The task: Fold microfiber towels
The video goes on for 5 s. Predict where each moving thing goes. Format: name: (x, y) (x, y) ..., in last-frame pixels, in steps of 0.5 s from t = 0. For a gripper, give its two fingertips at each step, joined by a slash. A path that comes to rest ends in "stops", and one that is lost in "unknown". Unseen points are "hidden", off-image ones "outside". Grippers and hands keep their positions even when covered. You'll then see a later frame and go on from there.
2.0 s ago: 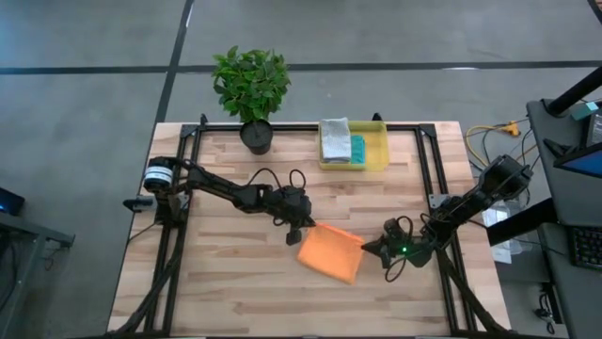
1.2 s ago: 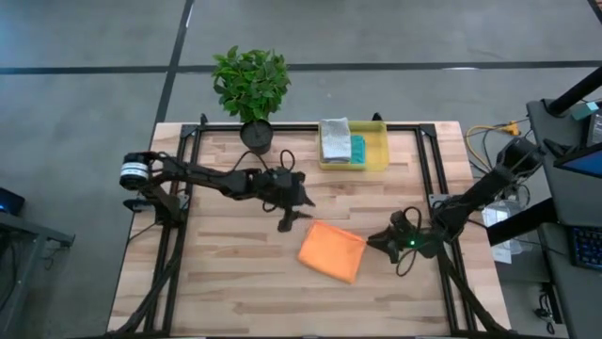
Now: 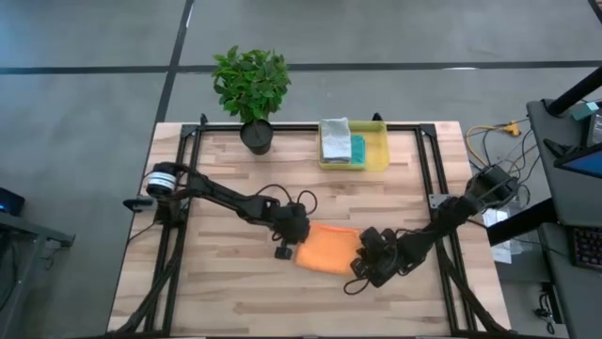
robot's left gripper: (304, 241)/(303, 242) (310, 237)/(310, 237) (316, 231)/(316, 231) (304, 258)/(304, 258) (307, 246)/(307, 246) (301, 236)/(301, 236) (297, 250)/(297, 250) (291, 273)/(290, 273) (302, 274)/(291, 286) (306, 272)/(296, 284) (300, 275)/(297, 279)
robot's right gripper: (357, 253)/(357, 253) (352, 250)/(352, 250) (347, 270)/(347, 270) (350, 250)/(350, 250) (341, 247)/(341, 247) (340, 266)/(340, 266) (343, 260)/(343, 260) (341, 290)/(341, 288) (345, 288)/(345, 283) (349, 292)/(349, 287) (345, 294)/(345, 289)

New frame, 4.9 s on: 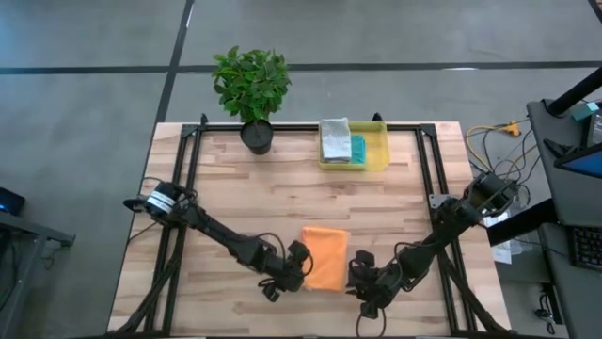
orange microfiber towel: (325, 259) (322, 260) (321, 260) (321, 260) (322, 260) (322, 263) (323, 272) (324, 278) (325, 274) (326, 269) (326, 266)
robot's left gripper: (302, 273)/(296, 280) (299, 277)/(298, 277) (298, 277)/(298, 278) (298, 277)/(298, 278) (297, 277)/(297, 277) (298, 277)/(298, 278) (299, 284)/(299, 284) (297, 296)/(297, 296) (304, 280)/(304, 280) (311, 263)/(311, 263) (313, 255)/(313, 257)
robot's right gripper: (347, 292)/(347, 288) (340, 302)/(338, 292) (339, 301)/(332, 286) (340, 297)/(333, 281) (341, 294)/(337, 281) (339, 284)/(339, 282) (340, 292)/(340, 292) (343, 308)/(343, 308) (349, 289)/(349, 289) (349, 279)/(349, 279) (348, 275)/(349, 274)

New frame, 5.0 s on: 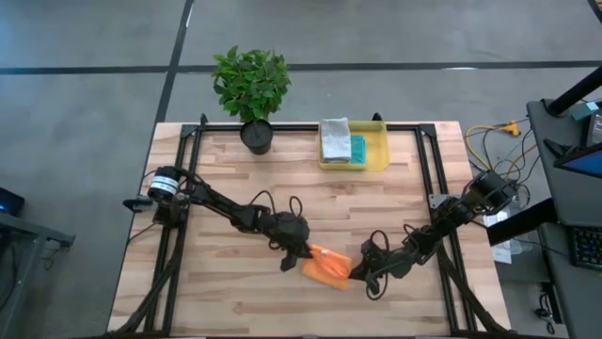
robot's left gripper: (313, 255)/(313, 257) (316, 238)/(316, 243) (320, 256)/(319, 258) (323, 260)/(323, 260) (321, 252)/(321, 252) (322, 253)/(322, 253) (317, 253)/(317, 253) stops
robot's right gripper: (348, 275)/(349, 274) (352, 264)/(353, 260) (346, 260)/(346, 257) (332, 270)/(332, 267) (339, 257)/(340, 254) (347, 271)/(349, 271) (338, 277)/(346, 280) (344, 275)/(354, 277) (347, 261)/(357, 263) (343, 260)/(353, 261) (342, 262)/(350, 262)

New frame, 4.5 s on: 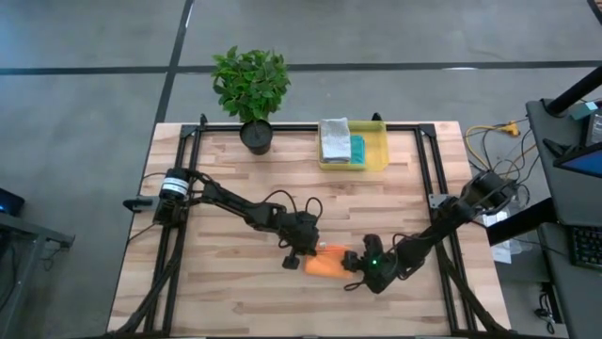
orange microfiber towel: (328, 261) (328, 261) (328, 261) (327, 261) hidden hidden hidden (367, 124) (366, 129) (364, 133) (362, 141)
robot's left gripper: (315, 256)/(315, 256) (315, 256)/(315, 256) (319, 250)/(319, 250) (323, 205)/(322, 208) (309, 195)/(308, 203) (304, 197)/(302, 204) (303, 169)/(304, 175) (303, 161)/(305, 168) stops
robot's right gripper: (343, 260)/(353, 261) (342, 262)/(350, 262) (345, 262)/(346, 262) (345, 255)/(345, 255) (366, 181)/(366, 181) (368, 118)/(368, 118) (370, 94)/(370, 94) (374, 117)/(374, 117) (372, 142)/(372, 142) (372, 138)/(372, 138) (367, 153)/(367, 153)

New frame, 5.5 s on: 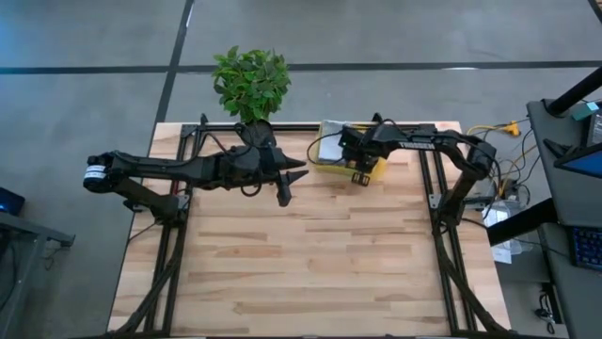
robot's right gripper: (362, 167)/(362, 166) (362, 160)/(366, 152) (357, 164)/(357, 164) (356, 169)/(356, 169) (363, 153)/(363, 153) (355, 166)/(355, 166) (355, 169)/(355, 169) (359, 180)/(359, 180) (358, 181)/(358, 181) (357, 166)/(357, 166) (344, 163)/(344, 163)

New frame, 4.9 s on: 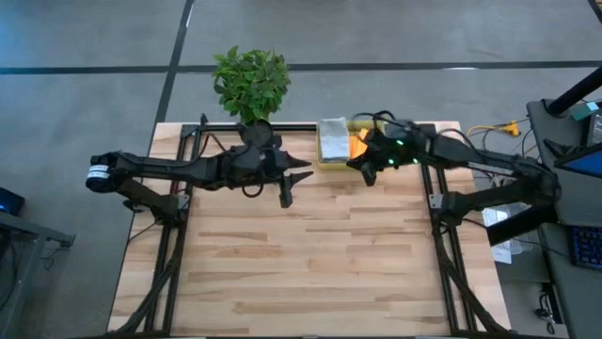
robot's left gripper: (311, 165)/(312, 172) (299, 122)/(301, 129) (208, 94)/(209, 100) (223, 135)/(224, 139) (212, 142)/(213, 146) (204, 146)/(204, 149) (219, 163)/(220, 166) (230, 178)/(232, 181) (234, 183)/(235, 186) stops
robot's right gripper: (348, 164)/(348, 164) (395, 99)/(395, 99) (484, 95)/(484, 95) (461, 121)/(461, 121) (425, 147)/(425, 147) (439, 146)/(439, 146) (417, 171)/(417, 171) (411, 192)/(411, 192) (391, 207)/(391, 207) (383, 194)/(383, 194) (383, 194)/(383, 194)

